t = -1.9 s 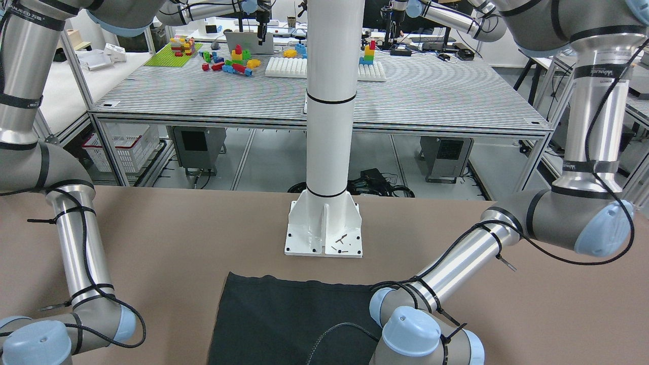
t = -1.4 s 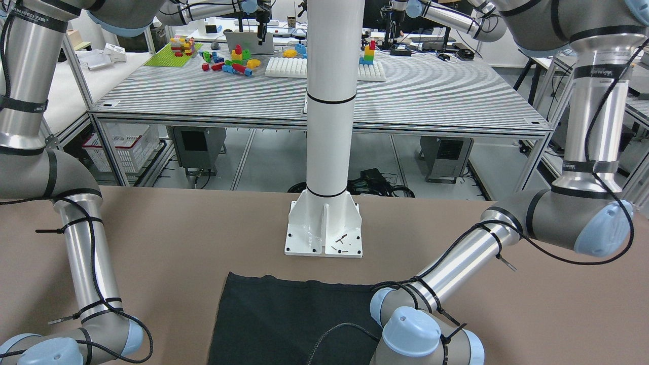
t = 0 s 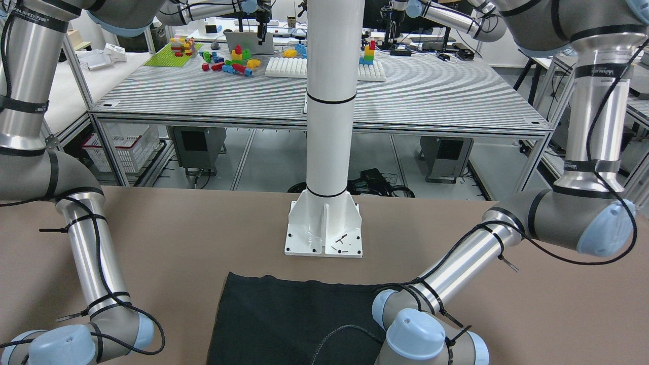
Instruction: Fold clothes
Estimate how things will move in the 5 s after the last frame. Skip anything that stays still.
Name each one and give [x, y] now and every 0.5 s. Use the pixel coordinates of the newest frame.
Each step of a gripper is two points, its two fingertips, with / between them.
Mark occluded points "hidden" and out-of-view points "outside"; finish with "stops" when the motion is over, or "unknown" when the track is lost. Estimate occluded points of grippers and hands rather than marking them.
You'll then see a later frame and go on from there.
left gripper: outside outside outside outside outside outside outside outside [229, 289]/[253, 293] [233, 274]/[256, 278] [236, 259]/[258, 262]
right gripper: outside outside outside outside outside outside outside outside [414, 292]/[433, 307] [416, 286]/[437, 296] [419, 280]/[440, 285]

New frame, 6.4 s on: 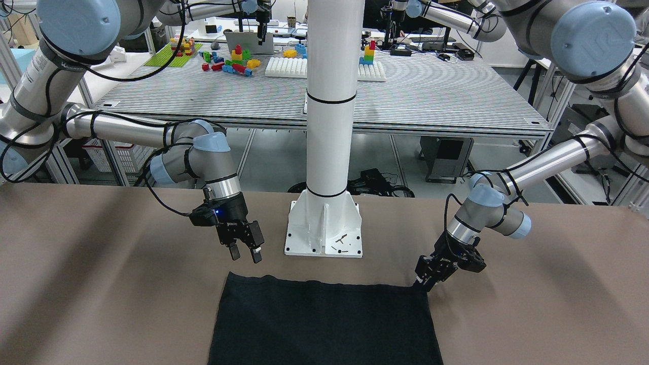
left gripper: [236, 259]/[258, 262] [236, 259]/[257, 262] [235, 260]/[256, 263] [230, 266]/[249, 268] [224, 271]/[242, 274] [220, 276]/[236, 278] [222, 277]/[234, 278] [224, 278]/[232, 279] [226, 278]/[232, 278] [231, 276]/[235, 276] [231, 271]/[235, 271]

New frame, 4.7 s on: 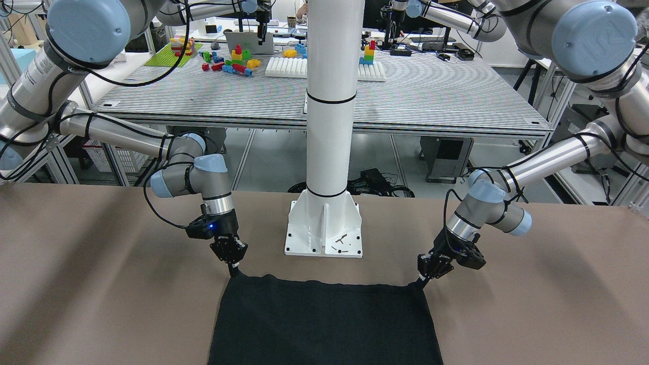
black T-shirt: [324, 322] [323, 320] [321, 317] [321, 313] [321, 306] [321, 299] [320, 308] [318, 323] [317, 334] stops
left gripper: [232, 275]/[236, 275] [230, 269]/[234, 268] [228, 262]/[232, 262] [225, 255]/[229, 254] [221, 245]/[225, 244] [217, 235]/[221, 234] [206, 260]/[210, 259] [191, 299]/[196, 298] [181, 334]/[187, 332] [179, 356]/[190, 356] [176, 364]/[197, 364]
right gripper: [420, 284]/[423, 286] [414, 277]/[417, 279] [408, 271]/[411, 273] [404, 265]/[408, 267] [407, 259]/[411, 261] [409, 253]/[413, 255] [419, 285]/[423, 286] [432, 332]/[437, 333] [441, 364]/[446, 364] outside outside

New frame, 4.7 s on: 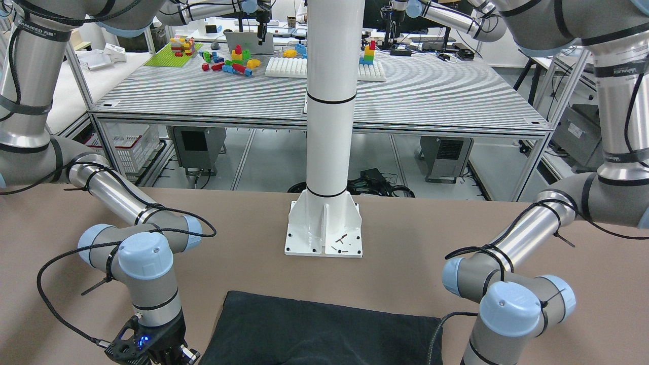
left gripper: [178, 364]/[191, 364] [174, 364]/[201, 364] [170, 364]/[210, 364] stops
right gripper: outside outside outside outside [419, 324]/[447, 340] [424, 329]/[447, 342] [431, 337]/[446, 344] [439, 344]/[445, 347] outside outside outside

